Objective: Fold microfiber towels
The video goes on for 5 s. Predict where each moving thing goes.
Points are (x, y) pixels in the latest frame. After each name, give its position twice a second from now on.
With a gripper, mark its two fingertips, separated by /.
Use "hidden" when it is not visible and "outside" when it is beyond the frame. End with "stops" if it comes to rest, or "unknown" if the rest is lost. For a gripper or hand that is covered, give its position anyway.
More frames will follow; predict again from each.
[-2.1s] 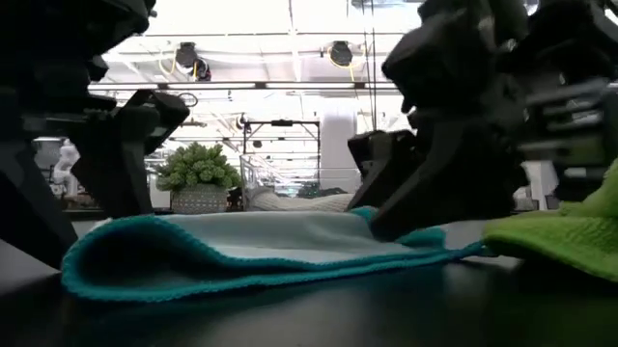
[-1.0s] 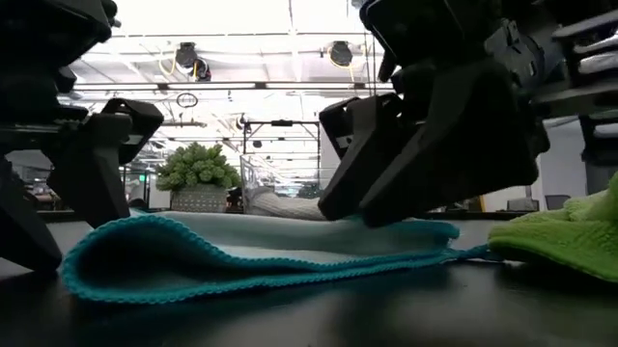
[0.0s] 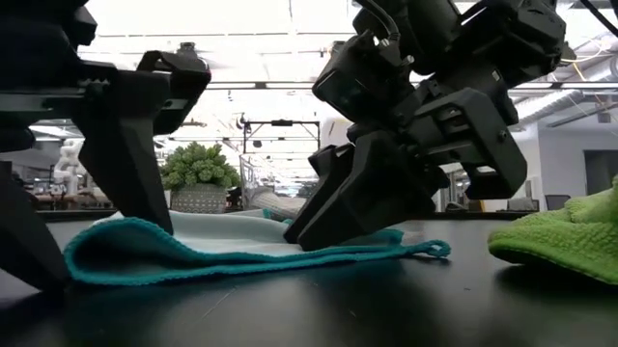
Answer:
light blue microfiber towel with teal trim: (234, 245) (224, 238) (213, 182) (209, 185) (215, 183) (224, 176) (230, 173) (235, 170) (224, 153) (195, 153) (181, 159)
left gripper: (62, 289)/(170, 236) (129, 273)/(154, 253) (161, 120)/(174, 106) (181, 118)/(192, 104) (198, 116)/(207, 103) (210, 105)/(219, 92) (222, 100)/(230, 88) (233, 96)/(241, 84) (203, 63)/(213, 51) (152, 74)/(161, 62) (138, 89)/(145, 78)
right gripper: (303, 248)/(287, 239) (296, 244)/(281, 239) (301, 185)/(278, 166) (277, 122)/(265, 110) (280, 105)/(267, 115) (287, 105)/(275, 125) (287, 111)/(283, 124) (286, 116)/(292, 124) (305, 154)/(320, 144) (292, 132)/(304, 120) (263, 109)/(273, 100)

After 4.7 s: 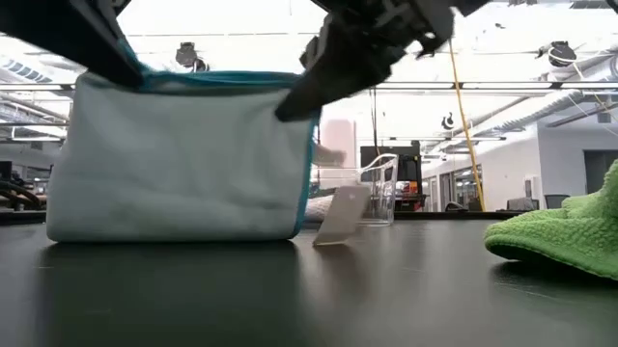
light blue microfiber towel with teal trim: (185, 158) (179, 159) (182, 170) (189, 186) (192, 204) (191, 218) (191, 219) (183, 220) (141, 231) (133, 231) (129, 230)
left gripper: (137, 87)/(145, 75) (138, 91)/(146, 81) (145, 116)/(152, 107) (142, 149)/(150, 142) (119, 174)/(131, 166) (99, 187)/(118, 179) (99, 183)/(104, 177) (103, 186)/(110, 180) (104, 203)/(115, 195) (56, 217)/(68, 208) (66, 215)/(75, 208)
right gripper: (277, 116)/(288, 104) (254, 105)/(264, 97) (247, 116)/(254, 108) (250, 140)/(256, 132) (253, 163)/(258, 157) (253, 175)/(249, 169) (244, 227)/(242, 210) (239, 229)/(242, 213) (222, 243)/(224, 217) (193, 168)/(202, 154) (196, 138)/(198, 131)

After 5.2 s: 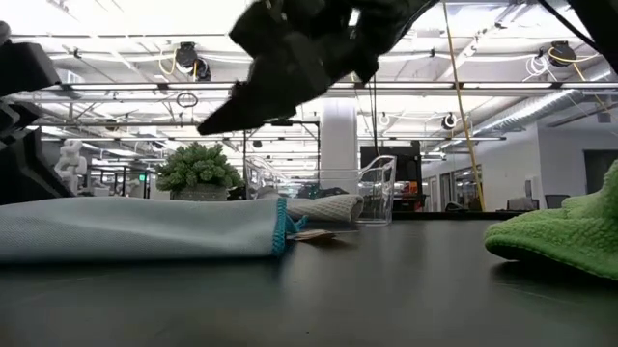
light blue microfiber towel with teal trim: (127, 229) (124, 228) (151, 228) (179, 227) (208, 227) (210, 227) (209, 227) (209, 227) (209, 227) (205, 215) (205, 213)
left gripper: (77, 212)/(85, 206) (63, 218)/(71, 212) (101, 217)/(110, 212) (139, 217)/(148, 211) (172, 217)/(181, 211) stops
right gripper: (201, 133)/(198, 127) (195, 175)/(194, 162) (205, 190)/(203, 179) (216, 204)/(213, 196) (233, 210)/(229, 204) (257, 214)/(253, 207) (267, 215)/(261, 208) (257, 211)/(253, 205) (248, 207)/(244, 201) (209, 161)/(208, 154) (207, 155)/(205, 148)

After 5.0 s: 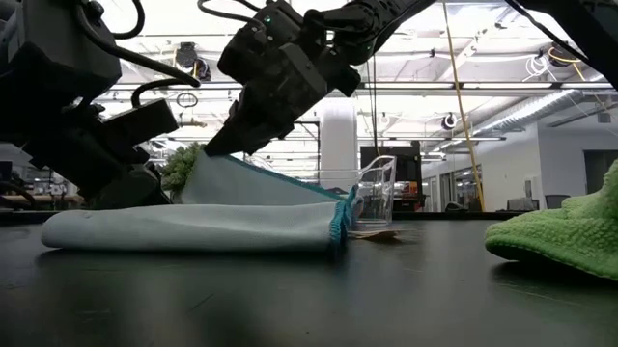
light blue microfiber towel with teal trim: (205, 213) (190, 217) (175, 222) (172, 226) (150, 228) (132, 230) (127, 230) (126, 231) (126, 232) (126, 232) (132, 224)
left gripper: (172, 217)/(181, 211) (169, 205)/(177, 200) (167, 194)/(173, 188) (147, 202)/(156, 196) (113, 201)/(128, 193) (65, 204)/(77, 192) (11, 219)/(13, 205) (0, 229)/(14, 209) (0, 237)/(32, 212) (0, 246)/(50, 214) (23, 227)/(55, 200)
right gripper: (207, 155)/(205, 148) (199, 155)/(198, 145) (192, 154)/(192, 141) (233, 174)/(232, 165) (276, 219)/(260, 206) (281, 237)/(259, 220) (272, 238)/(256, 220) (257, 232)/(244, 213) (241, 224)/(231, 204) (225, 217)/(218, 195) (228, 218)/(216, 194)

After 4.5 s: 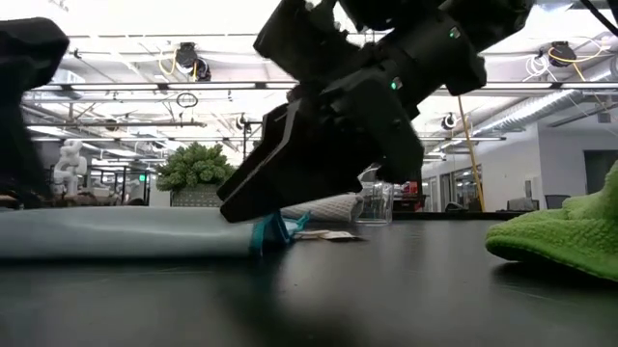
light blue microfiber towel with teal trim: (126, 232) (132, 224) (139, 216) (157, 186) (169, 190) (170, 187) (172, 182) (173, 178) (185, 176) (198, 199) (218, 207)
left gripper: (0, 246)/(50, 214) (23, 227)/(55, 200) (46, 207)/(61, 186) (88, 134)/(100, 116) (119, 142)/(128, 125) (116, 145)/(126, 129) (109, 148)/(120, 131) (103, 152)/(114, 134) (138, 136)/(147, 122) (165, 158)/(174, 146) (198, 177)/(205, 167)
right gripper: (225, 217)/(218, 195) (228, 218)/(216, 194) (231, 219)/(215, 194) (201, 171)/(199, 156) (174, 120)/(202, 139) (194, 122)/(218, 137) (220, 140)/(240, 142) (246, 158)/(262, 147) (287, 181)/(305, 137) (288, 161)/(299, 143) (272, 163)/(275, 154)

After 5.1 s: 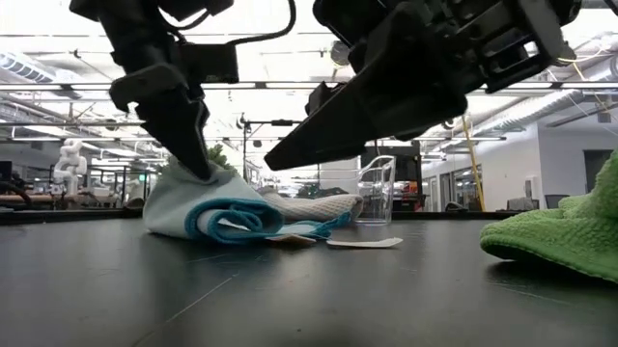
light blue microfiber towel with teal trim: (222, 207) (225, 211) (227, 214) (230, 218) (230, 218) (232, 218) (234, 218) (245, 218) (263, 217) (274, 193) (280, 139)
left gripper: (205, 180)/(211, 171) (174, 188)/(189, 174) (144, 196)/(166, 178) (114, 203)/(143, 181) (116, 220)/(155, 182) (146, 238)/(179, 197) (176, 238)/(203, 200) (194, 238)/(214, 204) (217, 226)/(227, 203) (238, 181)/(246, 166) (261, 112)/(270, 98)
right gripper: (268, 165)/(270, 156) (267, 166)/(267, 158) (265, 168)/(264, 159) (263, 170)/(261, 161) (268, 183)/(257, 170) (273, 187)/(265, 170) (276, 188)/(274, 167) (279, 192)/(293, 165) (281, 193)/(306, 164) (279, 168)/(307, 139) (275, 118)/(315, 85)

